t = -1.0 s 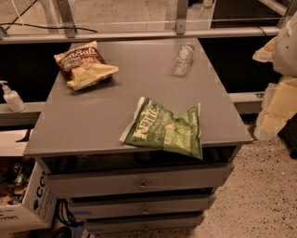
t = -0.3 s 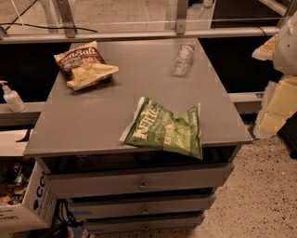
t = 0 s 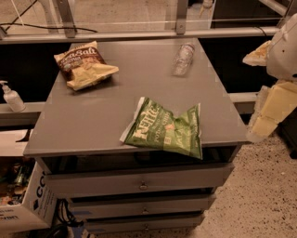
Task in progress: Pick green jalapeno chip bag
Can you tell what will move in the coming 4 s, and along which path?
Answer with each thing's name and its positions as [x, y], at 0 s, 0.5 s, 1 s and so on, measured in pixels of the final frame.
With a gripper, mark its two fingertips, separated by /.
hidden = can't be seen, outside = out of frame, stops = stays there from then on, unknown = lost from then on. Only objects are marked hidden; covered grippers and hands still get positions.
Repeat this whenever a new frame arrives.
green jalapeno chip bag: [164, 129] [164, 129] [164, 129] [164, 129] [164, 129] [161, 126] [159, 121] [159, 114] [158, 107]
robot gripper: [244, 60]/[251, 139] [213, 75]/[224, 153] [186, 89]/[200, 166] [174, 98]/[189, 170] [168, 104]/[183, 170] [167, 110]/[175, 153] [167, 109]/[172, 139] [169, 104]/[172, 126] [170, 99]/[172, 113]

